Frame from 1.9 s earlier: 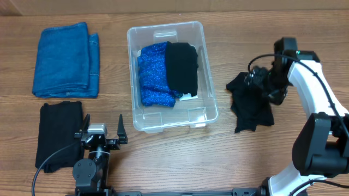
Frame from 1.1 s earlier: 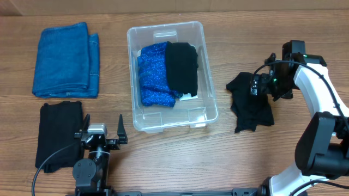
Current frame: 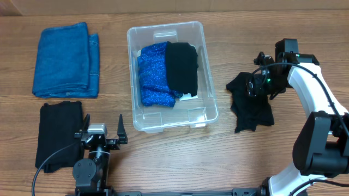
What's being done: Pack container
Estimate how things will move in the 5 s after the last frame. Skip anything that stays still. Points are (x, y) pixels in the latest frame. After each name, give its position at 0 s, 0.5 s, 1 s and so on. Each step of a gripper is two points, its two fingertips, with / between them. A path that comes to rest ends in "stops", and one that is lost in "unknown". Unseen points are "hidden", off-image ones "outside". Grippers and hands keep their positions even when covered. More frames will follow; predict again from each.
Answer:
crumpled black garment: (251, 102) (251, 102) (251, 102) (251, 102) (251, 102) (254, 103) (262, 101) (271, 98) (276, 97) stops
robot's right gripper: (247, 93)/(265, 93) (239, 99)/(252, 101) (236, 103)/(236, 103) (234, 107)/(234, 107) (236, 104)/(236, 104) (241, 97)/(242, 97) (268, 83)/(270, 84) (276, 72)/(284, 77) (300, 83)/(317, 108) (289, 94)/(296, 119) (280, 98)/(284, 122)

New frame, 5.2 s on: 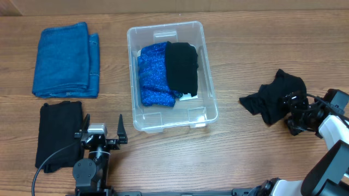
crumpled black garment: (276, 97) (276, 97) (276, 97) (276, 96) (276, 94) (276, 83) (270, 52) (238, 50) (239, 30) (250, 10) (265, 30)
robot's right gripper: (280, 99)/(284, 123) (278, 96)/(281, 119) (279, 93)/(282, 114) (279, 94)/(281, 110) (280, 100)/(280, 105) (284, 76)/(284, 77) (288, 42)/(287, 42) (240, 35)/(240, 35) (249, 0)/(249, 1) outside (277, 25)/(277, 25)

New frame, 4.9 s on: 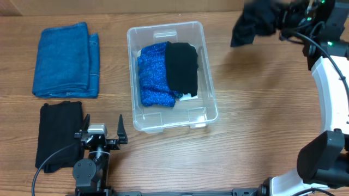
crumpled black garment: (257, 21) (295, 67) (252, 60) (210, 53) (182, 53) (176, 63) (178, 64) stops
robot's right gripper: (271, 14)/(271, 15) (305, 59)/(306, 59) (276, 44)/(277, 44) (229, 28)/(229, 28) (176, 43)/(177, 43) (174, 53)/(181, 54) (178, 55)/(196, 56) (185, 41)/(199, 41) (187, 53)/(187, 53) (184, 59)/(184, 59) (181, 48)/(182, 48)

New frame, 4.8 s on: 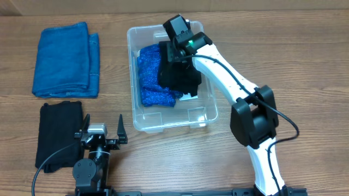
robot's right gripper: (181, 53)/(182, 53) (179, 59)/(180, 59) (176, 66)/(176, 66) (174, 58)/(174, 58) (172, 59)/(172, 59) (173, 60)/(173, 60) (181, 49)/(182, 49) (183, 82)/(183, 82) (175, 66)/(176, 66) (167, 56)/(168, 56) (167, 66)/(168, 66)

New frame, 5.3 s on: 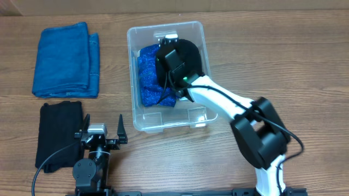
robot's right gripper: (168, 57)/(169, 56) (171, 50)/(173, 50) (171, 59)/(173, 59) (182, 45)/(184, 45) (187, 74)/(188, 74) (183, 74)/(184, 74) (176, 48)/(177, 49) (176, 67)/(176, 68) (180, 44)/(188, 45) (238, 36)/(262, 45) (312, 62)/(336, 86)

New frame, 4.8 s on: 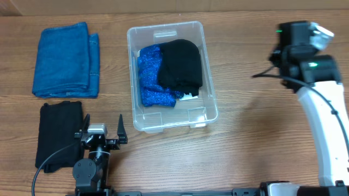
robot's left gripper: (90, 115)/(120, 115) (90, 115)/(120, 115) (90, 115)/(120, 115) (90, 115)/(120, 115) (90, 115)/(120, 115) (89, 111)/(120, 112) (72, 110)/(108, 110) (69, 81)/(104, 85) (42, 106)/(76, 97) (27, 107)/(51, 93) (1, 124)/(25, 103)
robot's right gripper: (285, 56)/(311, 72) (336, 72)/outside (337, 76)/outside stops

